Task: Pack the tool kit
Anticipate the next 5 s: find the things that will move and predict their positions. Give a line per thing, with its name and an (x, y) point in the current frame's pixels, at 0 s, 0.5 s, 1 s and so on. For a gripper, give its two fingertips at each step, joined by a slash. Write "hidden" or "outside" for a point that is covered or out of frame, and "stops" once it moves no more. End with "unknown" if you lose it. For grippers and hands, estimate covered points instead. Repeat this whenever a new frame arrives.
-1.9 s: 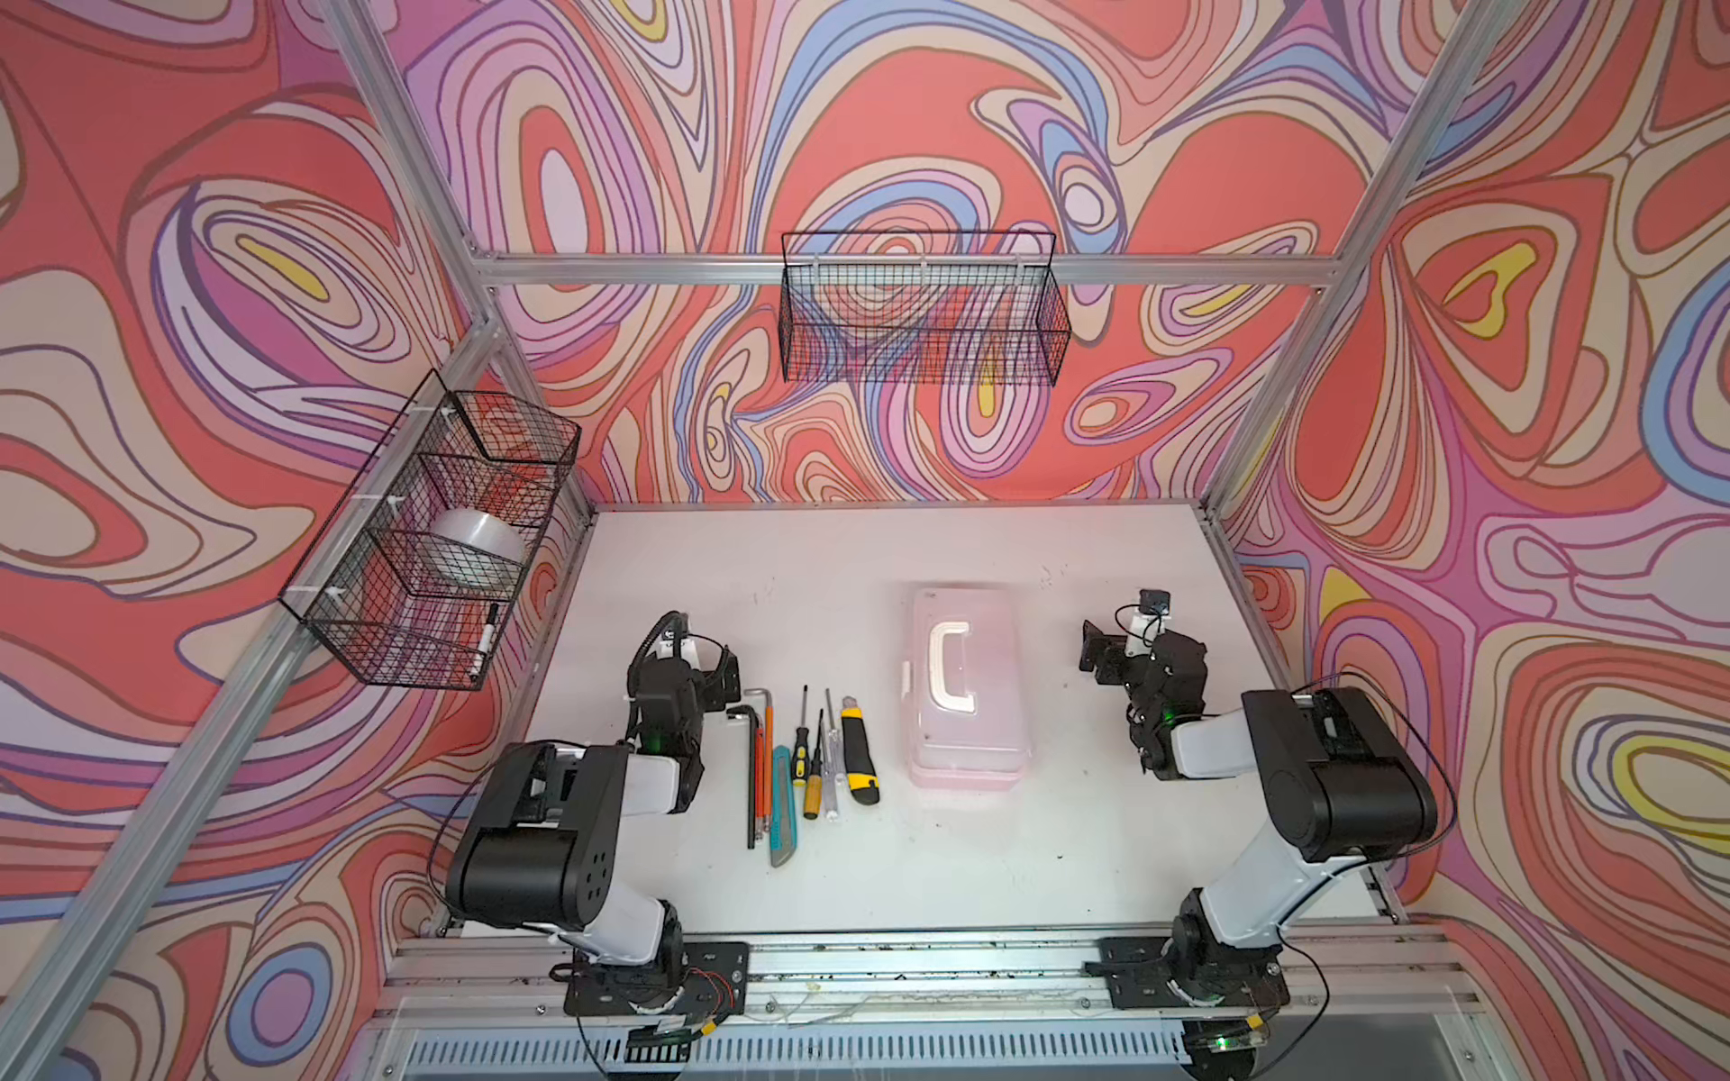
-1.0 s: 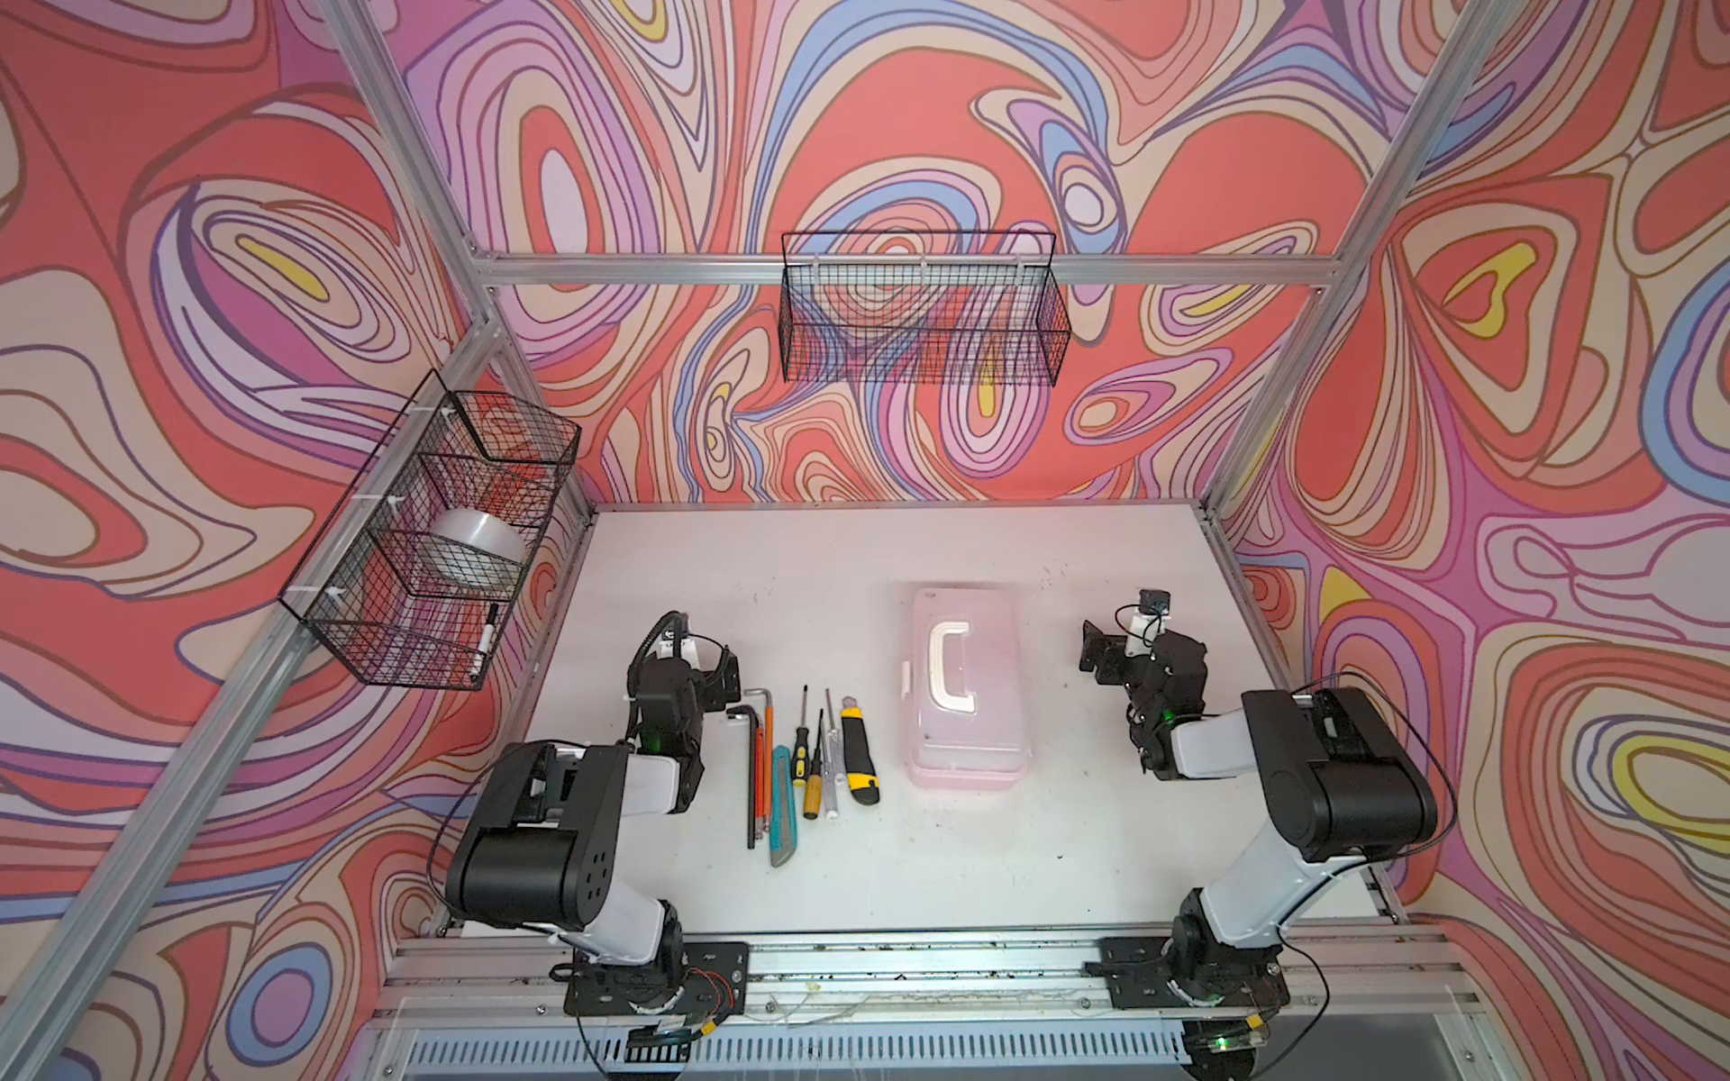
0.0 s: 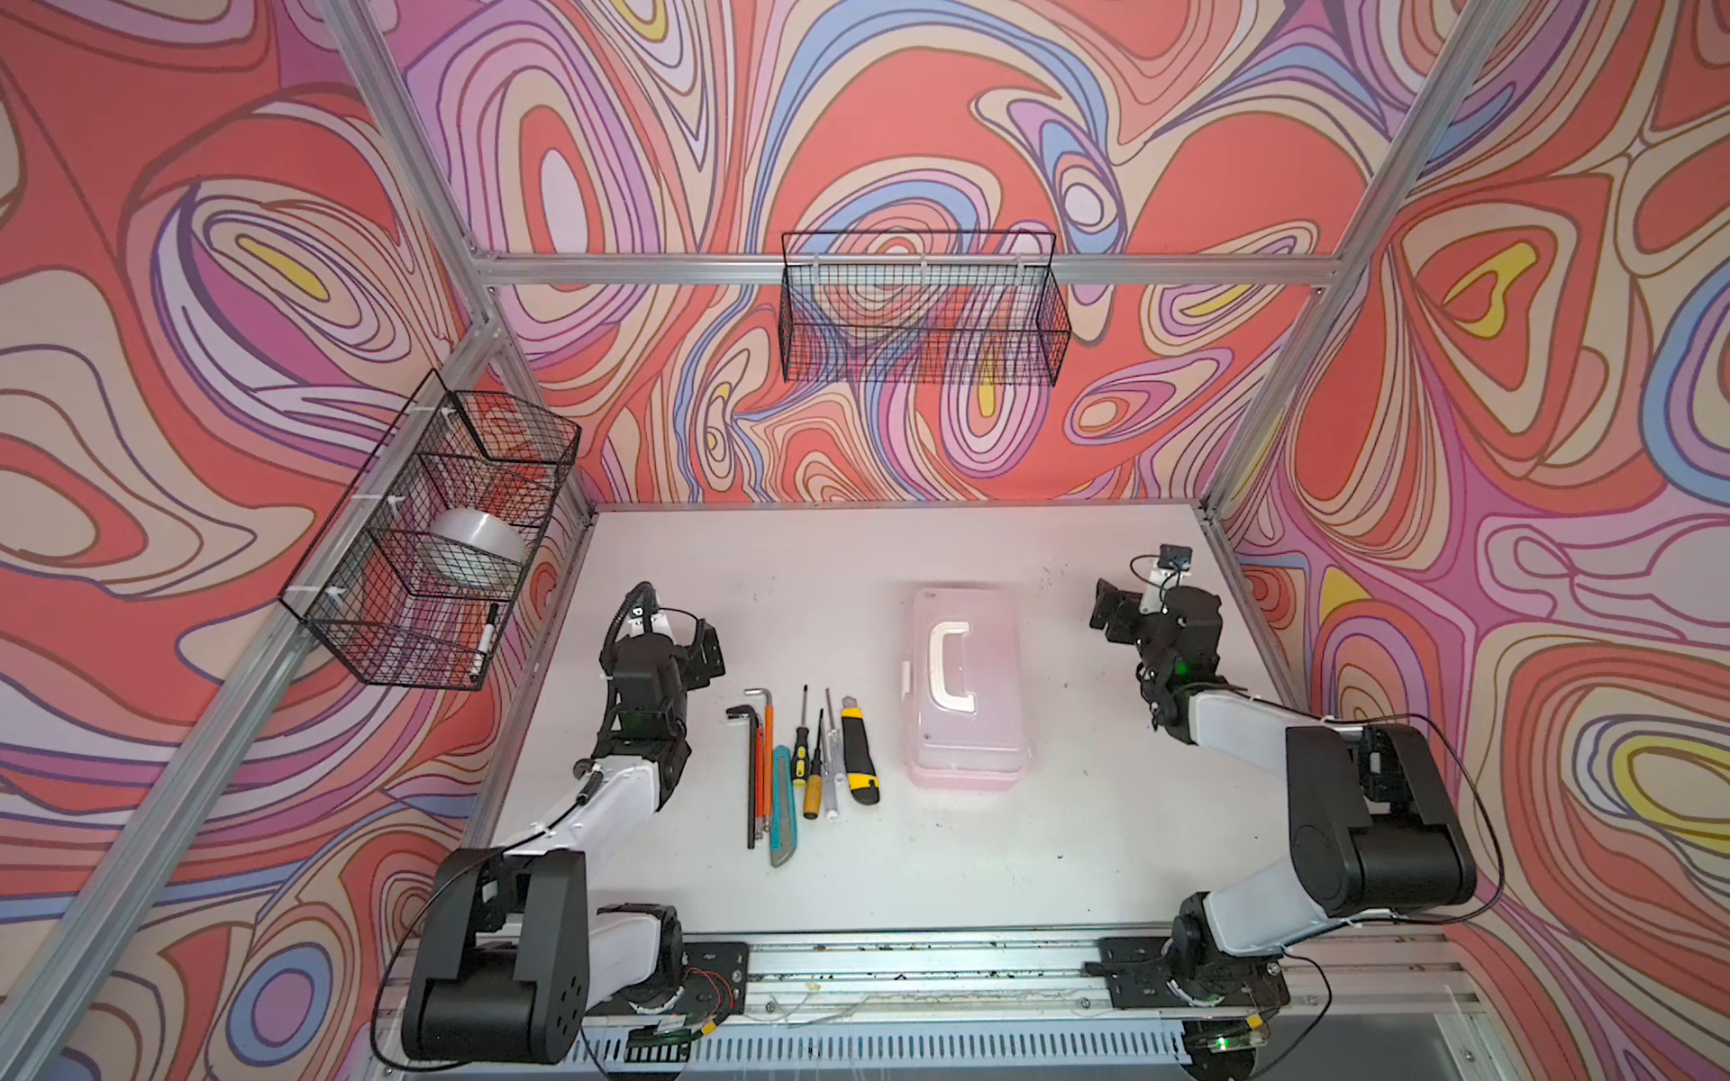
robot's left gripper: (636, 637)/(703, 624) (731, 638)/(786, 623) (839, 692)/(881, 684) (873, 714)/(912, 712) (871, 718)/(911, 716) (859, 700)/(905, 700) (851, 674)/(896, 670) (862, 658)/(906, 655) (867, 654)/(911, 652) (869, 666)/(909, 662) (894, 655)/(922, 646)
robot's right gripper: (1097, 588)/(1159, 595) (1046, 558)/(1096, 574) (953, 632)/(978, 639) (935, 654)/(959, 662) (916, 654)/(937, 663) (905, 657)/(923, 665) (907, 662)/(924, 669) (920, 663)/(931, 668) (932, 662)/(937, 665) (963, 639)/(965, 644) (973, 631)/(974, 636)

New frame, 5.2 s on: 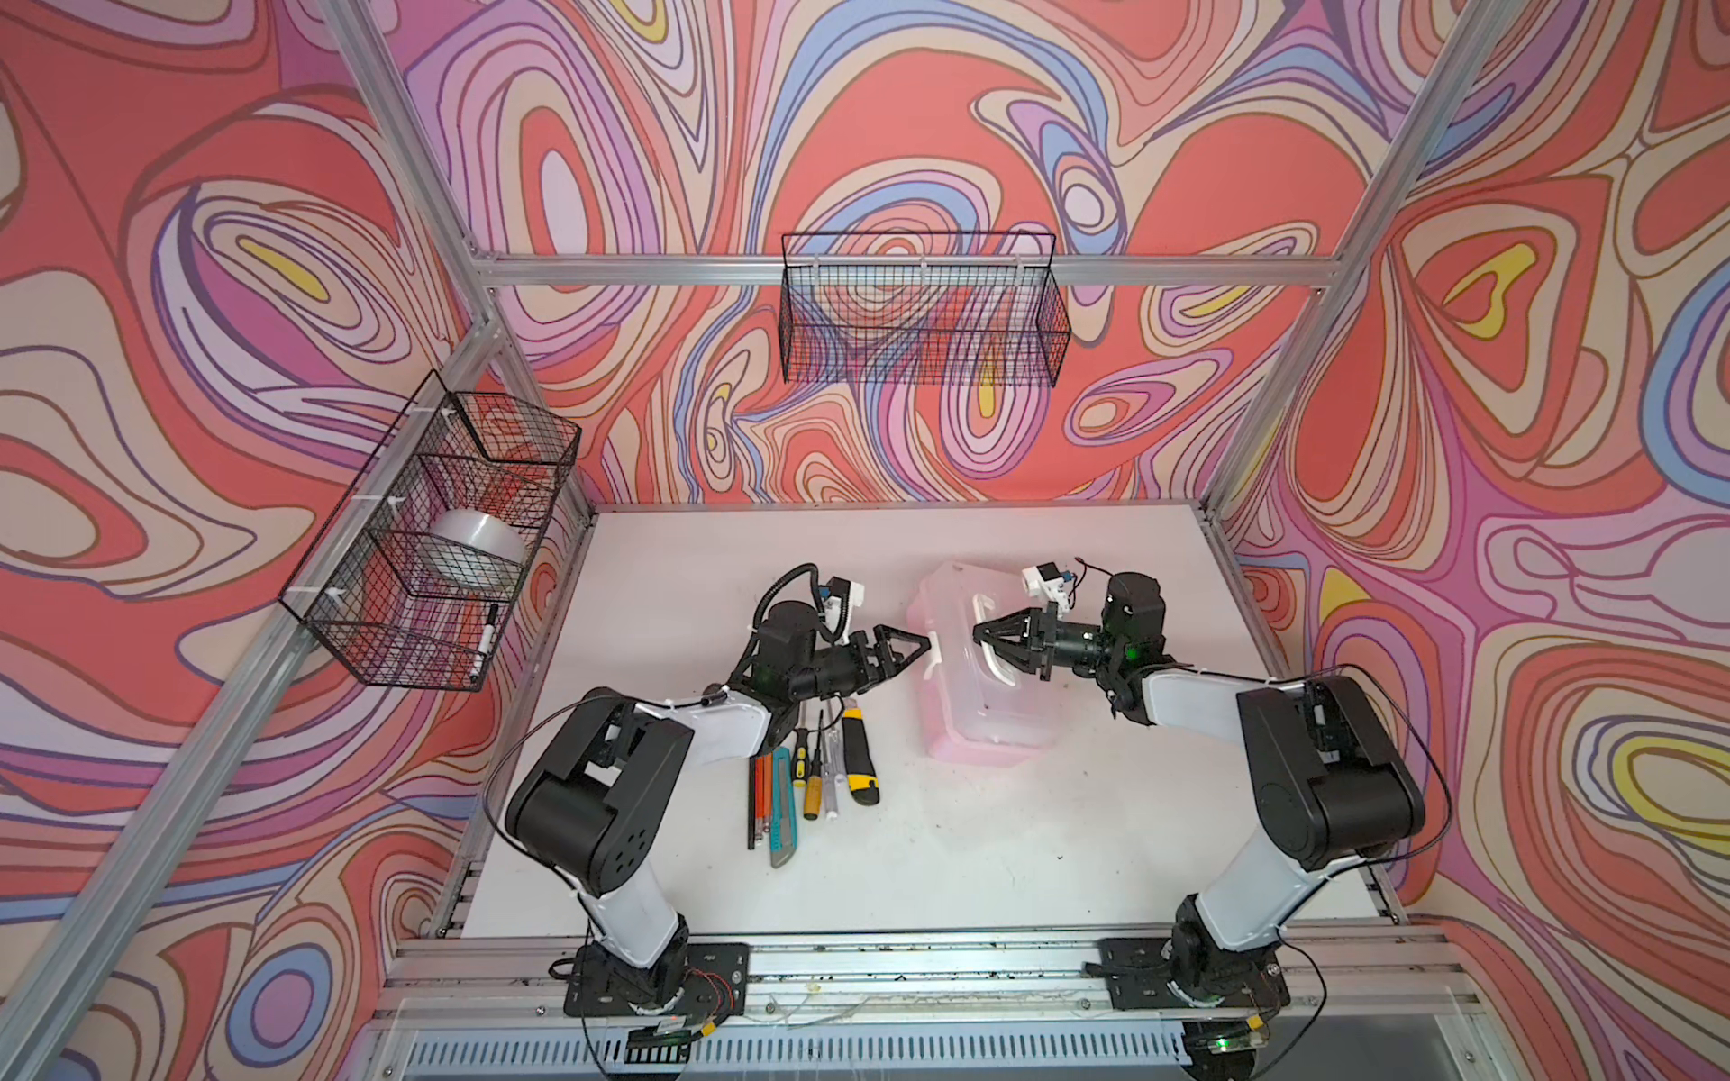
robot's left gripper: (906, 658)/(929, 645) (923, 665)/(940, 650) (929, 660)/(940, 641) (924, 647)/(931, 627) (863, 652)/(885, 631) (864, 670)/(896, 653) (882, 670)/(921, 659) (860, 705)/(902, 695) (854, 667)/(903, 655) (889, 640)/(932, 624) (912, 620)/(949, 602)
robot's right gripper: (974, 631)/(974, 636) (974, 631)/(974, 636) (976, 632)/(976, 637) (973, 630)/(973, 635) (978, 639)/(982, 643) (947, 657)/(953, 660) (947, 657)/(952, 660) (954, 660)/(959, 663) (979, 623)/(982, 627) stops

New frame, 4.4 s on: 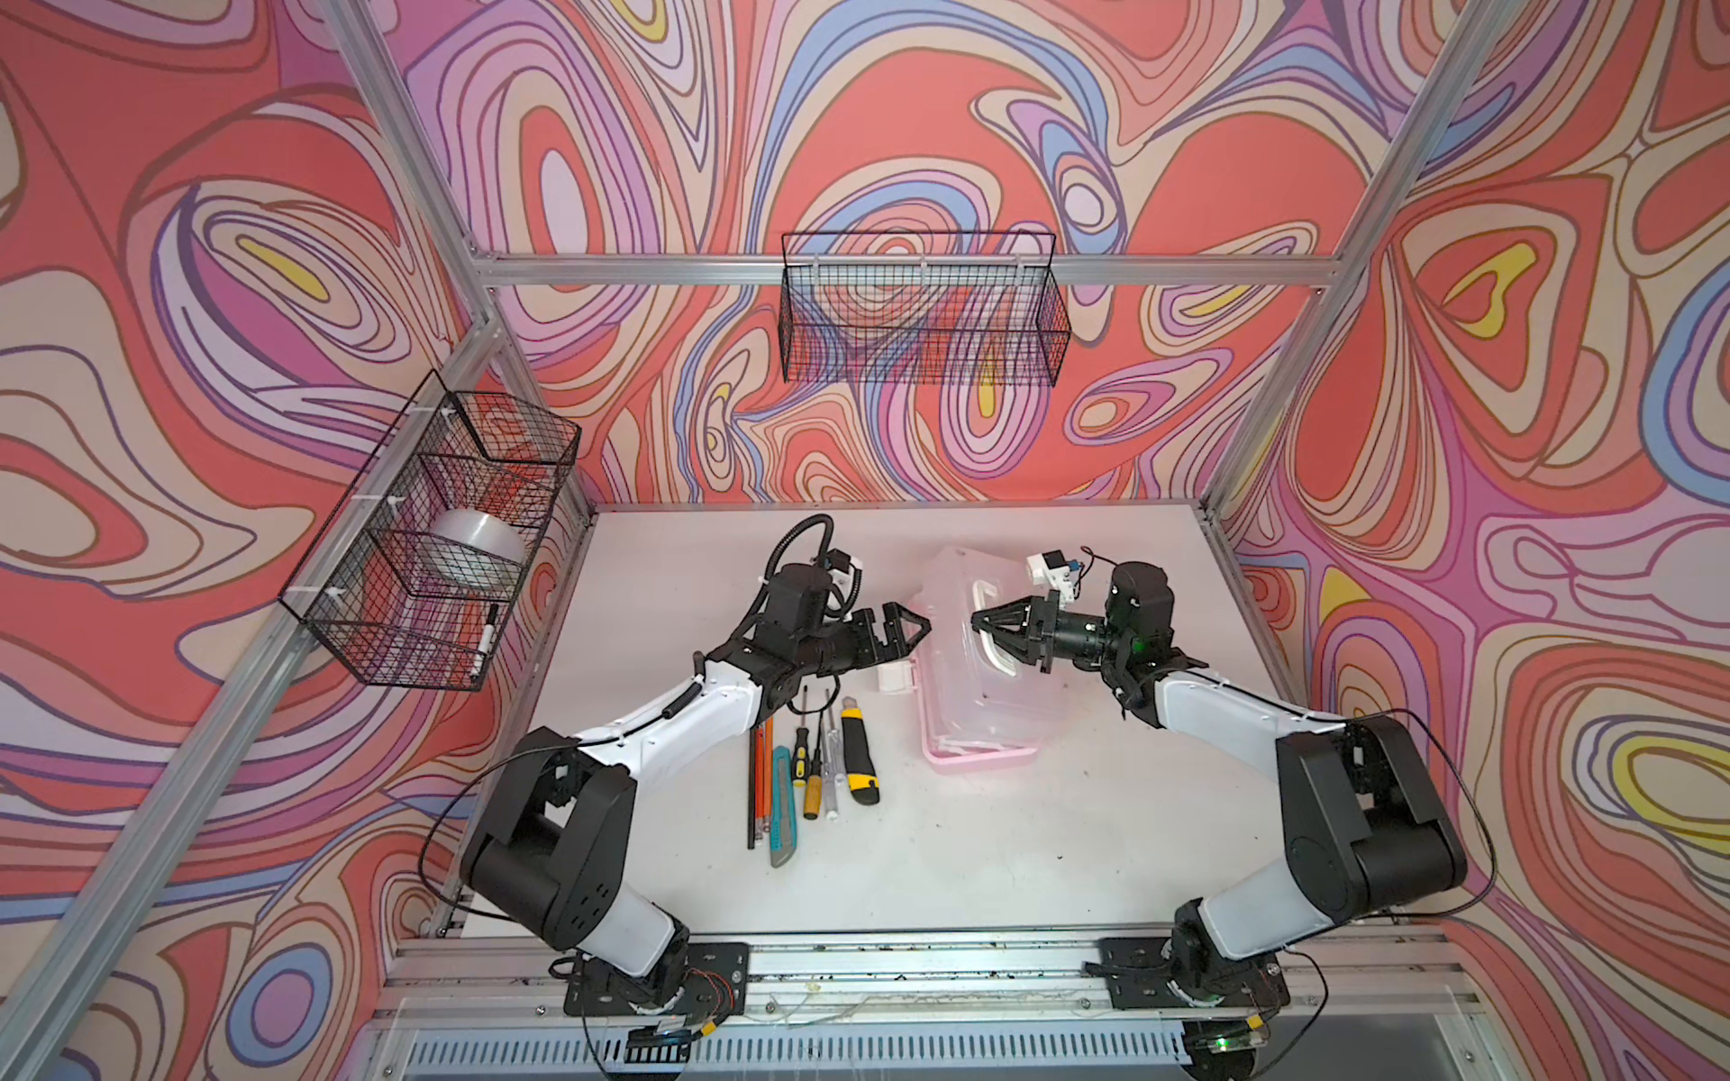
pink toolbox with clear lid: (981, 659) (978, 664) (974, 669) (976, 670) (979, 668) (985, 668) (1012, 673) (1039, 675) stops
robot's left gripper: (881, 641)/(927, 627) (908, 628)/(946, 610) (928, 620)/(964, 602) (934, 617)/(968, 599) (943, 609)/(977, 591) (967, 592)/(1002, 576) (1049, 583)/(1087, 571) (994, 595)/(1035, 583) (962, 633)/(1004, 622) (832, 639)/(885, 631) (744, 717)/(781, 711)
robot's right gripper: (973, 618)/(974, 623) (971, 627)/(970, 633) (971, 630)/(971, 635) (972, 627)/(973, 640) (985, 610)/(998, 626) (1035, 597)/(1082, 619) (1086, 602)/(1144, 626) (1076, 606)/(1130, 624) (1062, 610)/(1112, 625) (1001, 638)/(1041, 644) (955, 668)/(989, 671)

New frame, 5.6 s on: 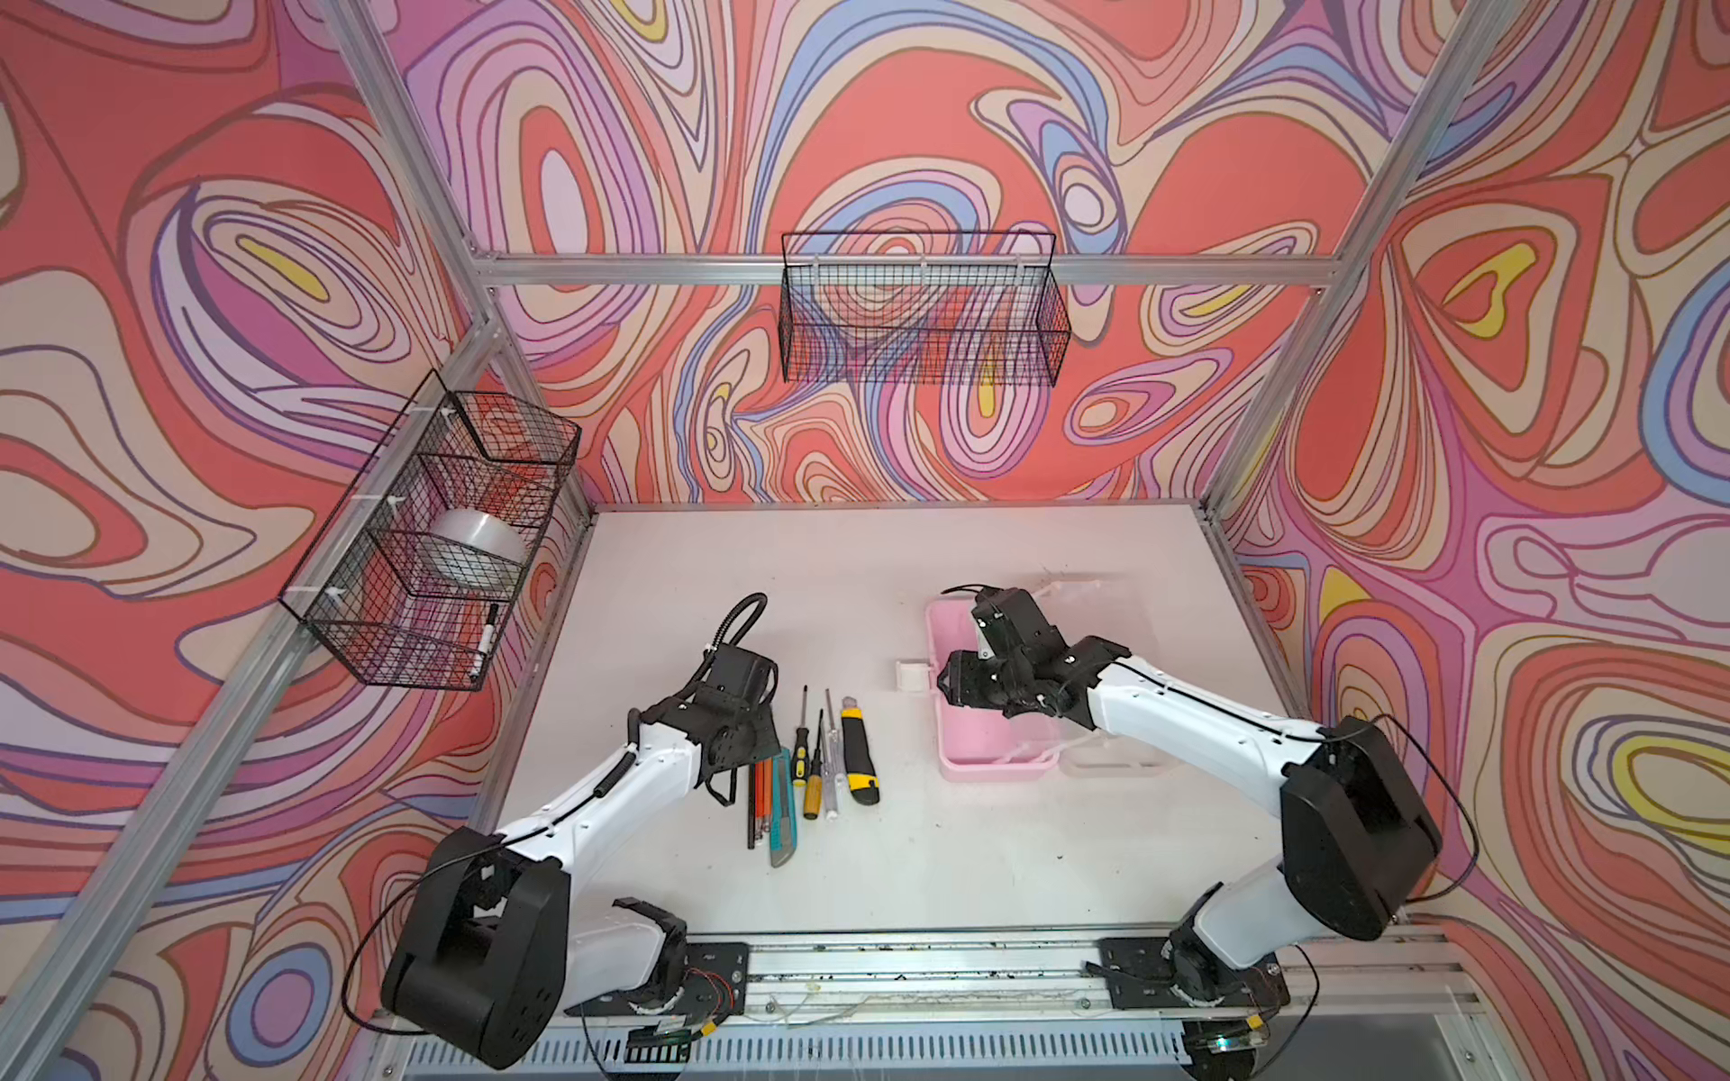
black hex key: (749, 773) (749, 773) (747, 773) (747, 772) (763, 750) (848, 671) (956, 688) (972, 695) stops
robot's left gripper: (742, 741)/(757, 736) (743, 748)/(754, 744) (744, 746)/(755, 743) (752, 742)/(754, 741) (746, 723)/(747, 723) (858, 647)/(858, 647) (964, 638)/(965, 638) (978, 648)/(979, 648) (967, 663)/(989, 658) (942, 625)/(971, 624) (915, 623)/(941, 623)
robot's right gripper: (939, 682)/(970, 684) (927, 669)/(957, 672) (926, 674)/(956, 676) (926, 676)/(955, 677) (925, 673)/(954, 675) (992, 623)/(1020, 630) (1030, 623)/(1059, 633) (1034, 634)/(1064, 643) (1028, 636)/(1057, 646) stops

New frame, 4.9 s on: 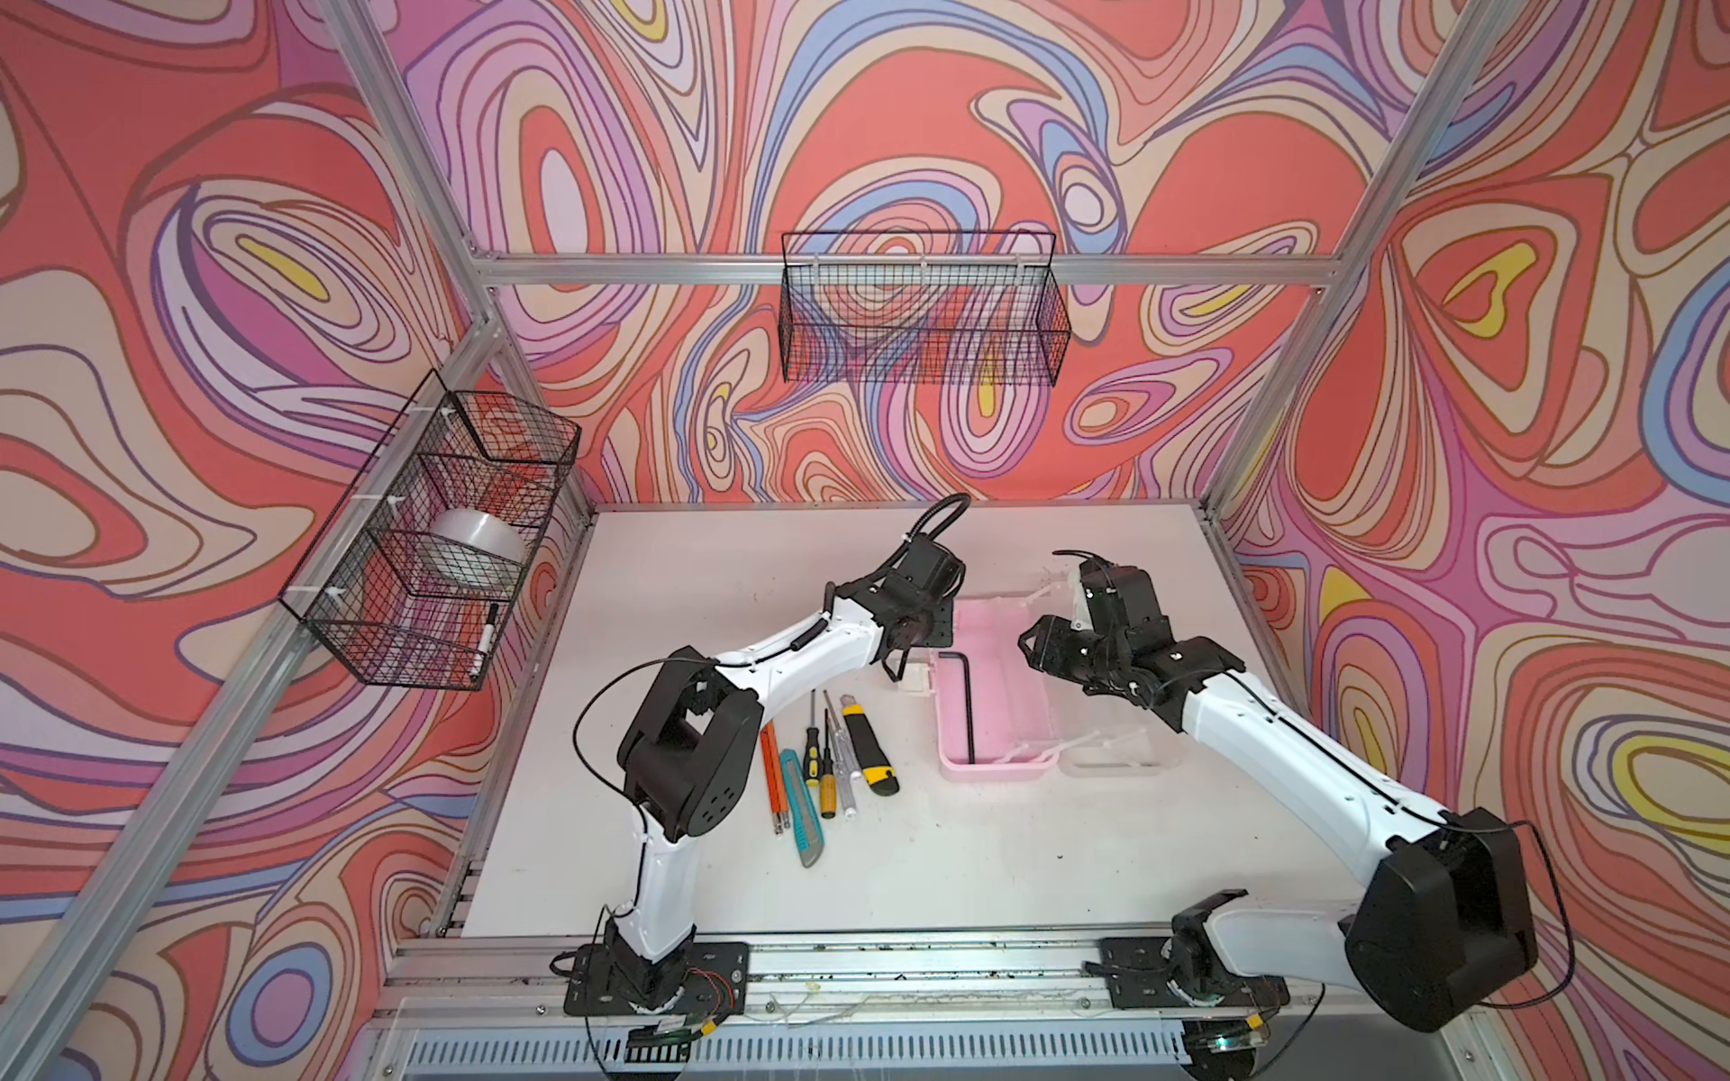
red hex key: (765, 770) (765, 770) (765, 770) (765, 770) (765, 770) (765, 770) (765, 770) (765, 770) (765, 770) (766, 767) (817, 722)
robot's left gripper: (916, 620)/(943, 621) (918, 625)/(938, 625) (910, 621)/(926, 621) (881, 615)/(910, 615) (795, 611)/(835, 609) (730, 744)/(765, 734) (747, 751)/(768, 743) (755, 748)/(768, 742) (757, 739)/(766, 735) (757, 739)/(760, 738) (754, 706)/(756, 705)
robot's right gripper: (1021, 640)/(1048, 649) (1014, 633)/(1041, 642) (1011, 634)/(1038, 643) (1008, 631)/(1034, 640) (999, 618)/(1023, 626) (962, 640)/(985, 644) (927, 674)/(948, 675) stops

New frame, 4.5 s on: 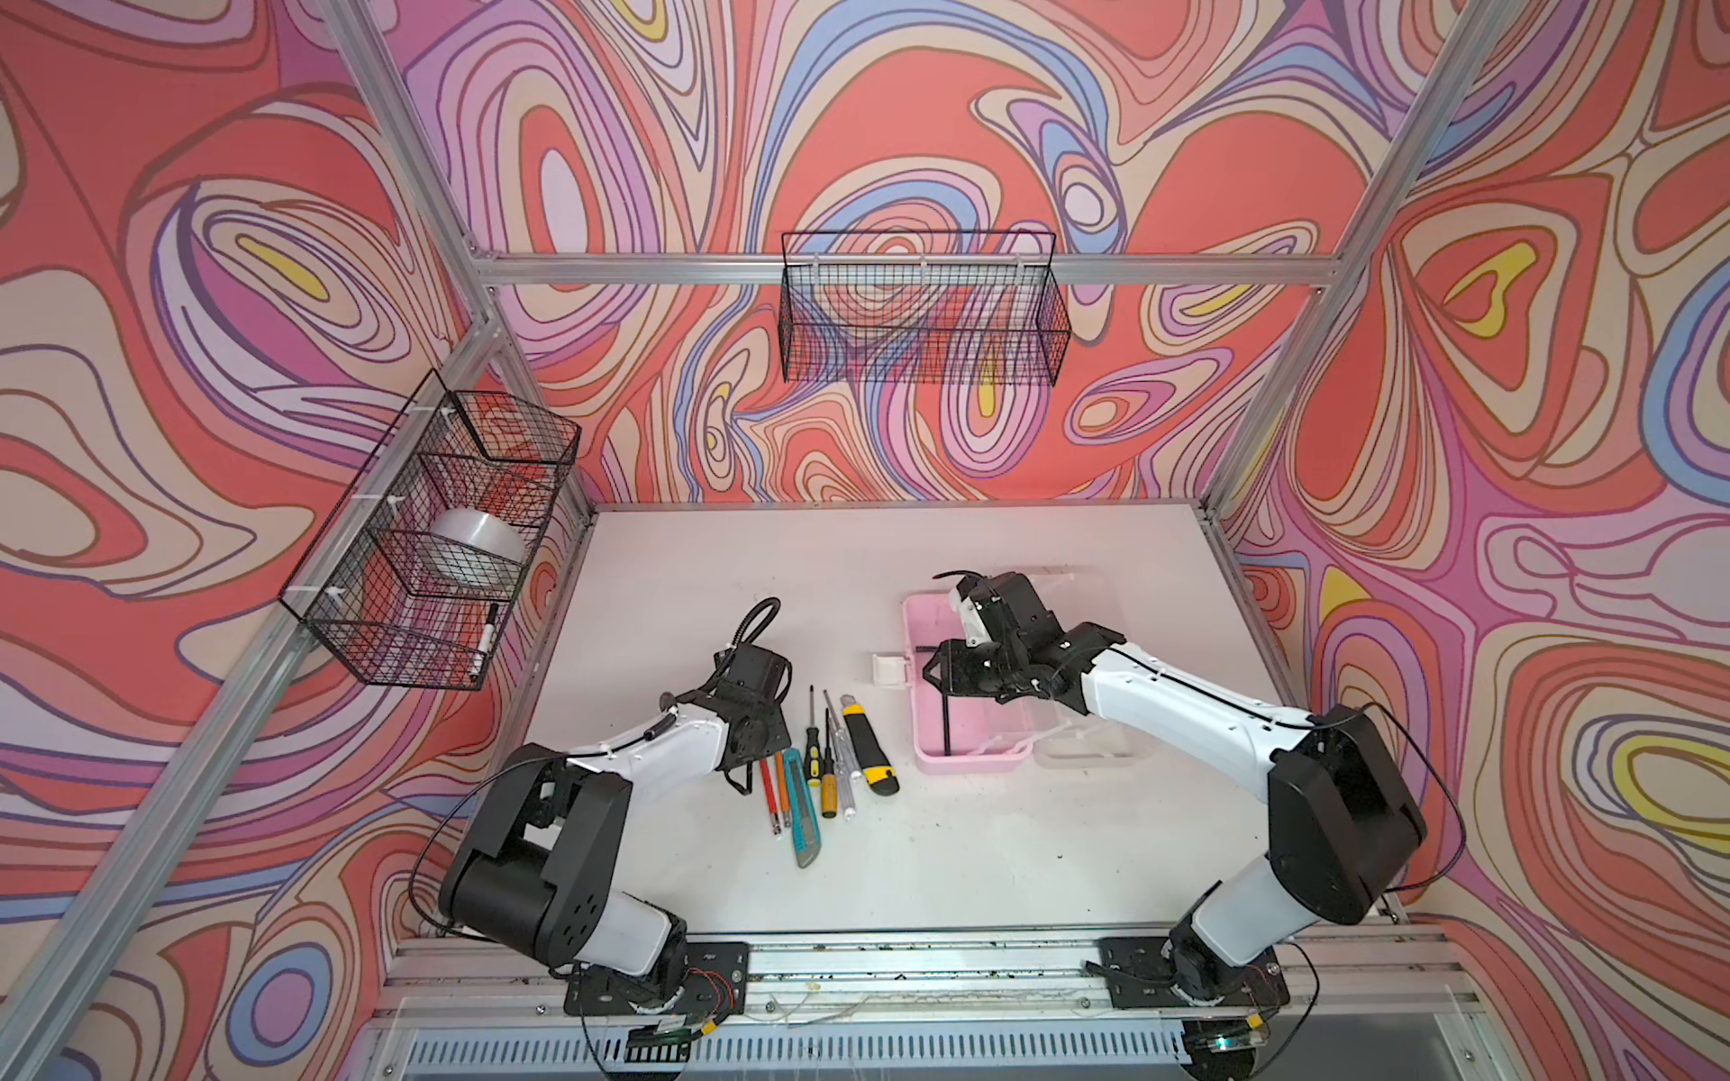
red hex key: (762, 770) (814, 725) (865, 679) (936, 675) (955, 693) stops
robot's left gripper: (757, 739)/(760, 738) (753, 714)/(755, 714) (848, 628)/(851, 627) (939, 631)/(941, 630) (955, 643)/(957, 643) (956, 649)/(966, 648) (942, 630)/(965, 629) (822, 656)/(859, 654) (750, 719)/(779, 711) (770, 724)/(783, 720) (773, 728)/(783, 725)
robot's right gripper: (924, 674)/(945, 674) (922, 666)/(943, 667) (957, 633)/(978, 636) (988, 633)/(1009, 637) (995, 640)/(1017, 645) (996, 638)/(1019, 643) (996, 635)/(1018, 640) (949, 622)/(974, 623) (888, 684)/(913, 679) stops

